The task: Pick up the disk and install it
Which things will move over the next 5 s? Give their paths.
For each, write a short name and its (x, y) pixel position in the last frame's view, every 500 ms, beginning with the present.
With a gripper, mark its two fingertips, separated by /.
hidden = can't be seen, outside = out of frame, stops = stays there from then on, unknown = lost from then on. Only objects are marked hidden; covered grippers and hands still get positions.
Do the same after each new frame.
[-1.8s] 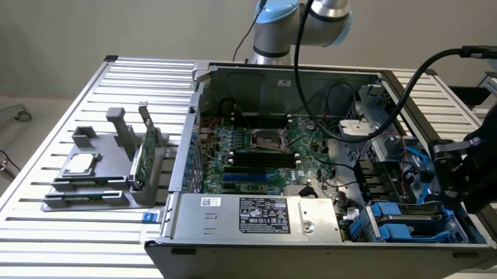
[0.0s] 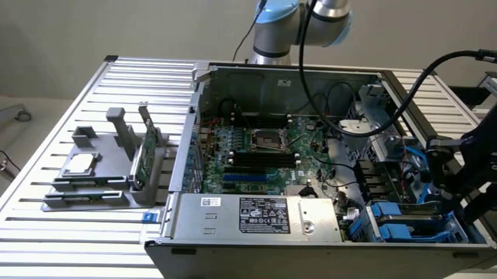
gripper: (468, 215)/(447, 208) (465, 215)/(445, 207) (461, 210)/(442, 202) (459, 204)/(440, 196) (457, 202)/(439, 194) (455, 203)/(437, 193) (453, 203)/(436, 194) (452, 203)/(436, 193) stops

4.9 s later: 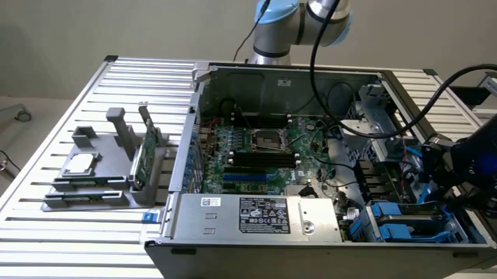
gripper: (450, 206)/(435, 196) (449, 207)/(434, 196) (448, 208)/(433, 197) (447, 208)/(432, 197) (446, 206)/(431, 195) (445, 205)/(431, 193) (447, 204)/(433, 193) (447, 203)/(433, 192) (444, 202)/(433, 194) (439, 200)/(434, 196) (437, 200)/(433, 196)

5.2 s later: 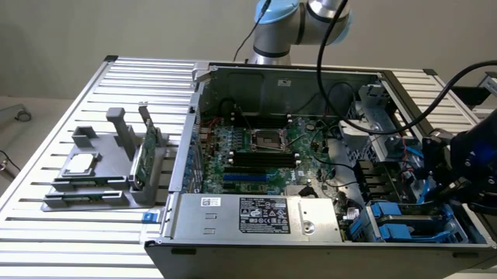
gripper: (437, 200)/(432, 196) (436, 200)/(431, 196) (436, 200)/(432, 196) (436, 198)/(431, 194) (434, 197)/(430, 193) (432, 196)/(427, 192) (429, 195)/(425, 190) (426, 194)/(423, 190) (425, 195)/(421, 191) (425, 199)/(421, 194) (427, 201)/(423, 197)

